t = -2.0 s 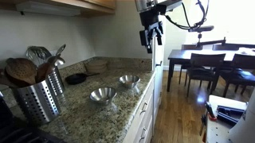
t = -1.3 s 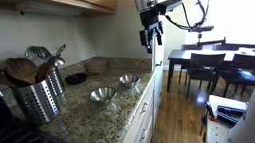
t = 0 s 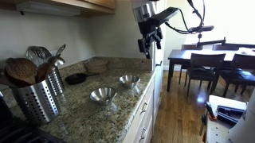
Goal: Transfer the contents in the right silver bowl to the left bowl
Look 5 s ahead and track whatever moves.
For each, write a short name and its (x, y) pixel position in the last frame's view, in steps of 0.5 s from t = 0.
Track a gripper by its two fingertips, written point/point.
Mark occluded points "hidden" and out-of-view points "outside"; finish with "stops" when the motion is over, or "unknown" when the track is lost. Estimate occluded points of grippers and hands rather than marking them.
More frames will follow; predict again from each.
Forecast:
gripper: (158, 49)/(149, 57) (156, 53)/(146, 62) (157, 52)/(147, 60) (153, 51)/(143, 58) (149, 55)/(141, 61) (147, 57)/(140, 62) (146, 62)/(139, 66) (143, 66)/(136, 70) (142, 67)/(136, 72) (143, 69)/(137, 74) (144, 72)/(138, 77)

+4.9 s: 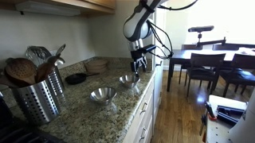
silver bowl: (129, 81) (129, 81) (129, 81) (130, 81) (130, 80) (129, 79) (127, 80) (124, 81) (124, 79) (124, 78) (123, 76)
brown nuts: (129, 83) (129, 83) (129, 83) (130, 83) (130, 81) (129, 81) (127, 82) (125, 83) (125, 82) (124, 81) (123, 79)
gripper: (144, 72)/(138, 77) (142, 72)/(135, 77) (140, 75)/(133, 79) (139, 77)/(134, 80) (136, 78)/(135, 79) (134, 77)/(133, 77) (131, 77)/(130, 78) (129, 79)/(129, 79) (129, 76)/(129, 76) (130, 74)/(129, 74) (128, 72)/(128, 73)

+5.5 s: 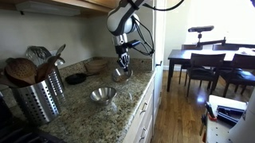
silver bowl: (122, 75) (121, 75) (120, 75) (119, 74) (118, 74) (117, 74) (115, 72) (114, 71) (112, 71) stops
brown nuts: (122, 78) (120, 78) (119, 79) (118, 78) (117, 78) (117, 78) (115, 76) (114, 75) (113, 75) (111, 77) (112, 77)
gripper: (126, 71)/(126, 71) (125, 70)/(124, 70) (123, 71)/(123, 71) (123, 69)/(122, 70) (121, 69)/(121, 69) (120, 69)/(119, 69) (118, 66)/(118, 67) (117, 64)/(116, 65) (115, 65)/(114, 65) (112, 65)/(112, 66) (112, 65)/(112, 66)

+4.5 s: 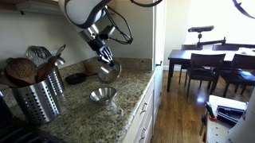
silver bowl: (110, 72) (111, 72) (111, 73) (112, 73) (113, 73) (114, 73) (115, 73) (115, 72) (113, 74) (112, 74) (111, 75)
brown nuts: (111, 77) (112, 77) (113, 78) (113, 79) (114, 79) (115, 79) (116, 79) (117, 79) (114, 81) (112, 82) (110, 84)

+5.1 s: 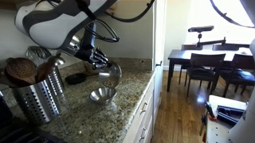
silver bowl: (110, 75) (110, 74) (110, 73) (110, 72) (109, 71) (109, 71) (110, 70) (110, 70) (112, 69) stops
brown nuts: (110, 84) (110, 83) (110, 83) (109, 82) (106, 90) (104, 98) stops
gripper: (110, 65)/(110, 66) (110, 64)/(110, 65) (109, 63)/(109, 64) (109, 62)/(109, 63) (108, 61)/(109, 62) (109, 61)/(109, 62) (109, 60)/(109, 61) (109, 60)/(109, 61) (112, 60)/(112, 61) stops

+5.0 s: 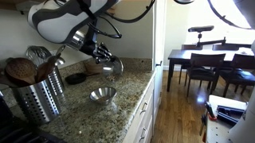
silver bowl: (113, 69) (114, 69) (115, 70) (116, 71) (116, 73) (116, 73) (116, 73) (115, 73) (113, 74) (111, 74) (109, 73)
gripper: (114, 60)/(113, 61) (116, 62)/(116, 63) (118, 61)/(117, 62) (119, 62)/(118, 64) (118, 64)/(118, 65) (118, 64)/(118, 65) (118, 64)/(118, 65) (117, 63)/(117, 64) (115, 65)/(115, 66) (112, 65)/(112, 66) (109, 64)/(109, 65)

